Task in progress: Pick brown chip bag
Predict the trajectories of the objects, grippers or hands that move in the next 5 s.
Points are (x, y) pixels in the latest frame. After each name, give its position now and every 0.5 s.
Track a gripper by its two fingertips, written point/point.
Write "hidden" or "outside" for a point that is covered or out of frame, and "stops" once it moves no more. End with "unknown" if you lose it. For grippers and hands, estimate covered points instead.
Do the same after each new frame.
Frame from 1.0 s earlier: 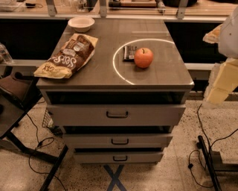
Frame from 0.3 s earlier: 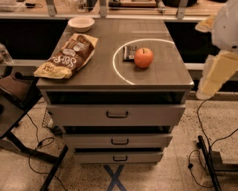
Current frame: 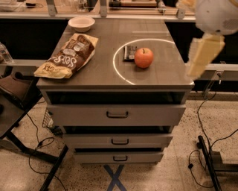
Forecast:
brown chip bag: (68, 57) (68, 57) (68, 57) (68, 57) (68, 57) (68, 57) (68, 57) (68, 57) (68, 57) (65, 58) (61, 58)
robot gripper with yellow fingers: (190, 78)/(177, 5) (183, 70)/(168, 3) (175, 61)/(160, 0) (159, 57)/(140, 0) (120, 49)/(91, 0) (99, 51)/(67, 3) (86, 57)/(49, 13) (82, 61)/(42, 24) (82, 66)/(38, 37) (75, 70)/(46, 53) (69, 68)/(54, 58)

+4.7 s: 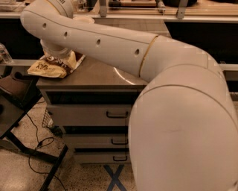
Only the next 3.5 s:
brown chip bag: (62, 58) (60, 58) (59, 57) (59, 55) (59, 50) (67, 29) (84, 19) (97, 16)
robot gripper with yellow fingers: (72, 69)/(50, 56) (67, 67)/(56, 59) (64, 65)/(58, 61) (63, 62)/(58, 58) (61, 53)/(55, 49) (69, 31)/(64, 27) (89, 23)/(83, 18) (103, 21)/(98, 16)

